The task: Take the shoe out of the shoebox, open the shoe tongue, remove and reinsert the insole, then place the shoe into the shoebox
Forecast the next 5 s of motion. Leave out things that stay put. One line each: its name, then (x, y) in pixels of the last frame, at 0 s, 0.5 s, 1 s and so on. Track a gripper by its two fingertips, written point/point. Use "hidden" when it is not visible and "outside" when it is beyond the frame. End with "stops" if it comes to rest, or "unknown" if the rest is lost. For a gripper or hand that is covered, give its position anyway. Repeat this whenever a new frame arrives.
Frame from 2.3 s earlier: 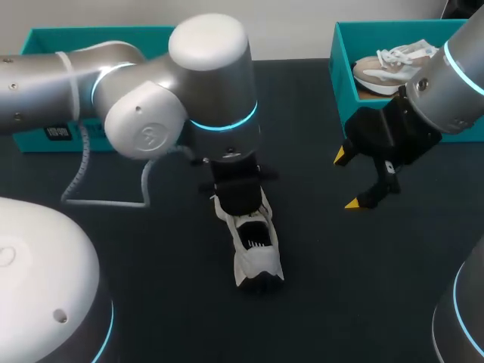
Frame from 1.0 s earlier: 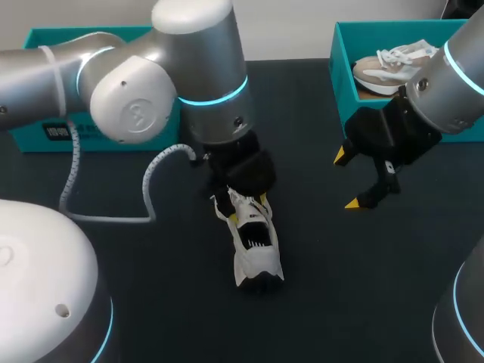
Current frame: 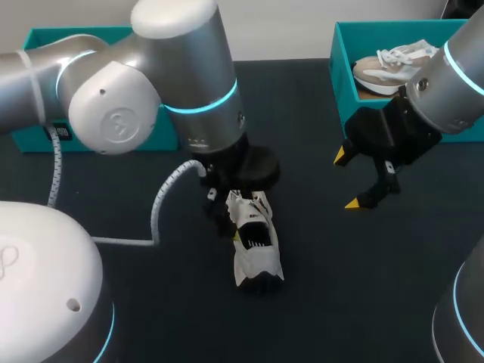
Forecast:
white sneaker with black logo: (249, 230) (249, 230) (249, 230) (249, 230) (248, 229) (244, 217) (240, 183) (239, 157) (230, 145) (191, 120) (119, 90)
robot's left gripper: (247, 203)/(234, 240) (242, 227)/(251, 262) (250, 240)/(259, 273) (259, 254)/(266, 282) (259, 272)/(262, 288) (254, 275)/(255, 281) (241, 240)/(240, 246) (230, 210)/(228, 216) (223, 211)/(221, 217) (170, 177)/(166, 183) (84, 138)/(79, 143)

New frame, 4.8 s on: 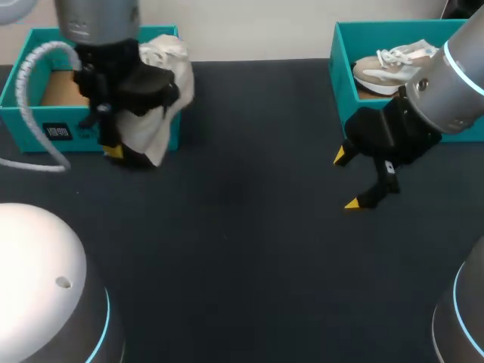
white sneaker with black logo: (150, 99) (74, 75) (36, 62) (22, 50) (9, 36) (15, 28) (24, 29) (36, 36) (50, 42) (57, 61) (67, 64)
robot's left gripper: (121, 153)/(116, 159) (34, 124)/(28, 129) outside outside outside outside outside outside outside outside outside

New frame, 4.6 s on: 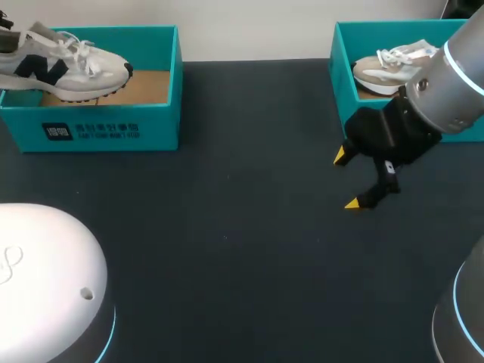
white sneaker with black logo: (57, 65) (70, 64) (82, 63) (93, 73) (98, 85) (98, 94) (97, 101) (95, 107) stops
robot's left gripper: outside outside (17, 61)/(10, 60) (32, 77)/(25, 76) (40, 88)/(33, 87) (40, 100)/(33, 98) (38, 107)/(32, 105) (38, 115)/(32, 113) (42, 119)/(33, 116) (47, 114)/(32, 110) (45, 101)/(28, 97)

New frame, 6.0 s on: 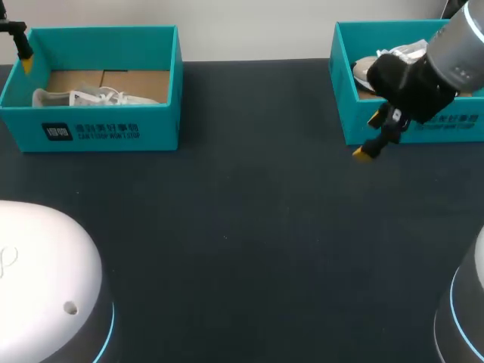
beige and white sneaker: (411, 70) (411, 70) (411, 70) (411, 70) (411, 70) (411, 70) (411, 70) (411, 70) (411, 70) (412, 65) (414, 51)
robot's right gripper: (358, 161)/(370, 133) (373, 111)/(403, 92) (368, 101)/(406, 88) (391, 82)/(432, 74) (411, 52)/(451, 47) (428, 41)/(467, 39) (442, 49)/(477, 48) (450, 57)/(472, 56) (451, 65)/(468, 65) (460, 68)/(465, 68) (464, 51)/(468, 51)

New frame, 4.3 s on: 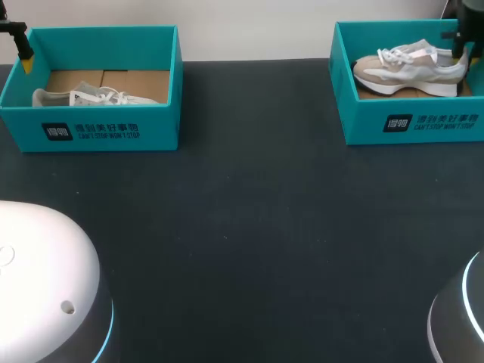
beige and white sneaker: (411, 70) (413, 56) (415, 42) (405, 32) (385, 45) (355, 69) (320, 107) (288, 150) (266, 182) (256, 191) (255, 203)
robot's right gripper: (456, 69)/(466, 69) (462, 60)/(466, 60) (466, 39)/(470, 39) (463, 24)/(467, 24) (452, 36)/(458, 36) (425, 65)/(431, 65) (396, 105)/(402, 105) (367, 148)/(373, 149) (349, 173)/(355, 173) (340, 181)/(346, 181) (329, 188)/(335, 188)

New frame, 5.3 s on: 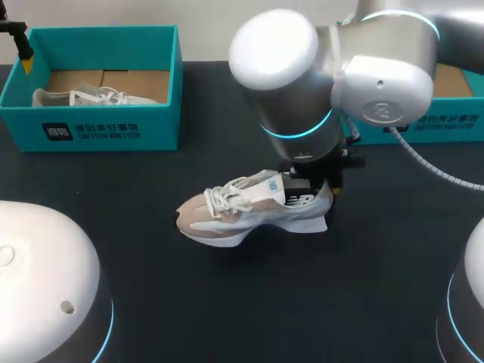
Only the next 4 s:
beige and white sneaker: (255, 209) (255, 212) (256, 217) stops
robot's right gripper: (327, 194)/(332, 194) (322, 197)/(326, 197) (321, 201)/(326, 201) (313, 207)/(326, 206) (280, 189)/(322, 188) (257, 179)/(302, 179) (246, 196)/(286, 176) (247, 206)/(278, 175) (282, 205)/(296, 167)

